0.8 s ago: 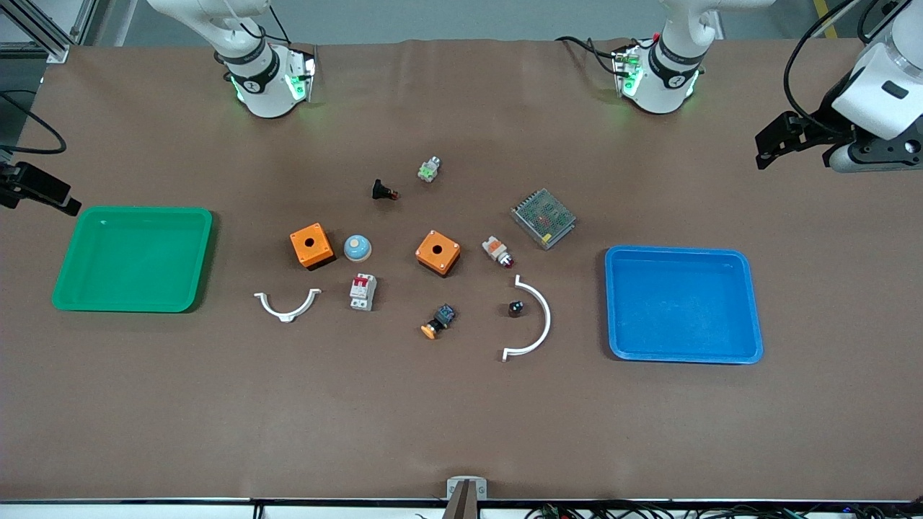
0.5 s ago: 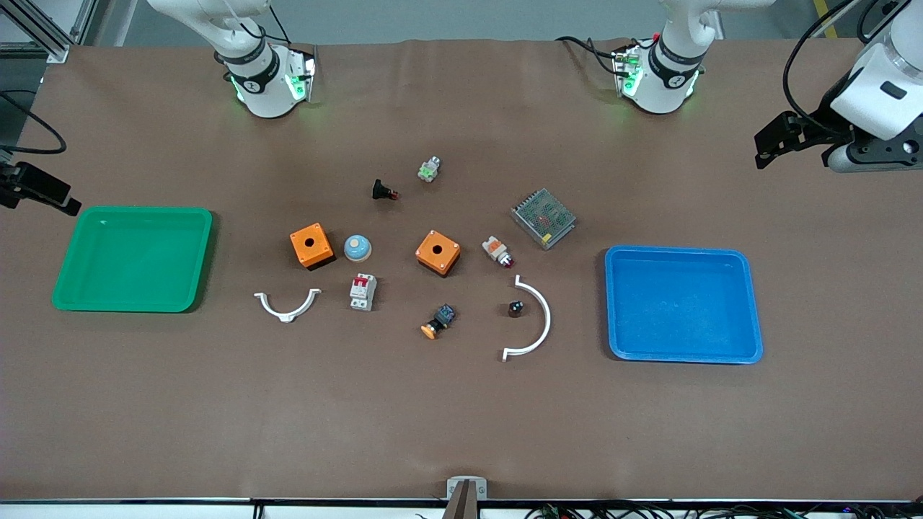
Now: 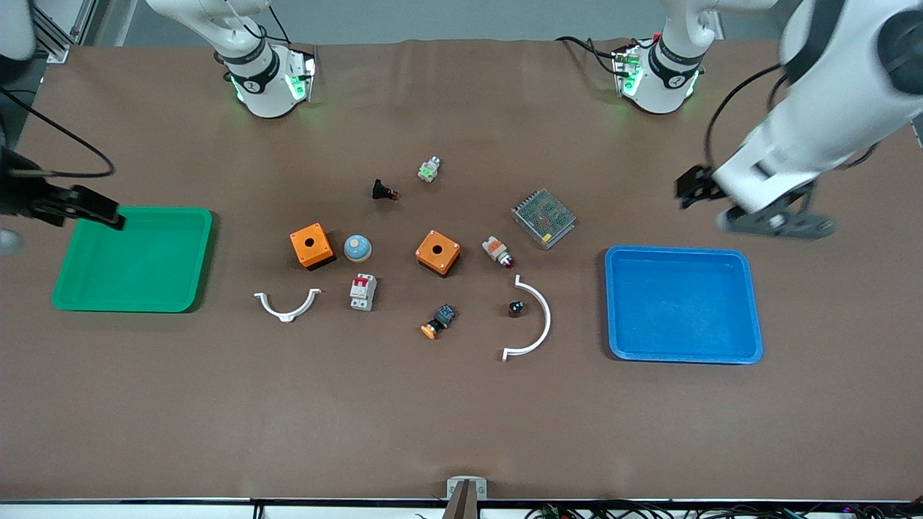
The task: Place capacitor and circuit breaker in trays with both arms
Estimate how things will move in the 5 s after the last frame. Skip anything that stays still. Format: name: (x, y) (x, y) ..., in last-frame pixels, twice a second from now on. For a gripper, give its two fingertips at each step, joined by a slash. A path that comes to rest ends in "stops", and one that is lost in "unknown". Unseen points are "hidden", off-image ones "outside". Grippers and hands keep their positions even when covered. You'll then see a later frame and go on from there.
small black capacitor: (516, 308) (516, 308) hidden hidden hidden hidden (620, 332) (669, 317) (674, 308) stops
white and red circuit breaker: (362, 291) (362, 291) (362, 291) (362, 291) (362, 291) (362, 291) (362, 291) (362, 291) (321, 279) (201, 270) (97, 262)
robot's left gripper: (682, 206)/(739, 211) (557, 272)/(603, 273) (504, 292)/(537, 290) (502, 301)/(528, 300) (506, 306)/(523, 305) (523, 324)/(537, 323) (617, 337)/(633, 335) (670, 320)/(684, 317) (668, 309)/(681, 306) (670, 320)/(707, 312) (727, 296)/(777, 286)
robot's right gripper: (68, 221)/(122, 225) (155, 260)/(206, 261) (222, 274)/(269, 277) (305, 284)/(346, 287) (327, 294)/(366, 295) (338, 289)/(377, 290) (346, 289)/(374, 290) (353, 290)/(369, 290) (310, 272)/(327, 274) (120, 259)/(138, 259) (84, 262)/(100, 262)

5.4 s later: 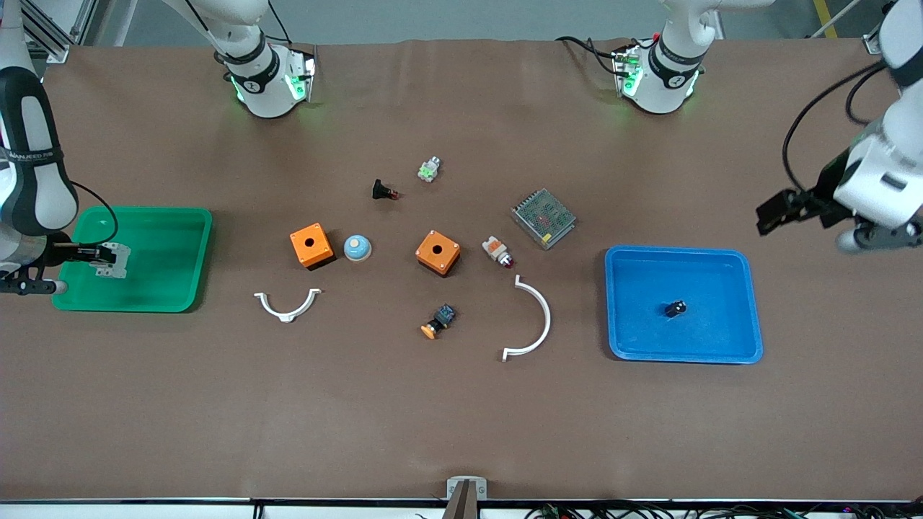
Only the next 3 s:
robot's left gripper: (760, 234)/(818, 226) (799, 171)/(864, 169) (800, 169)/(865, 167) (791, 168)/(856, 167) stops
robot's right gripper: (96, 258)/(112, 258) (105, 259)/(120, 259) (90, 253)/(121, 253) (41, 213)/(90, 213) (72, 223)/(124, 227) (31, 224)/(89, 229) (13, 231)/(74, 236)

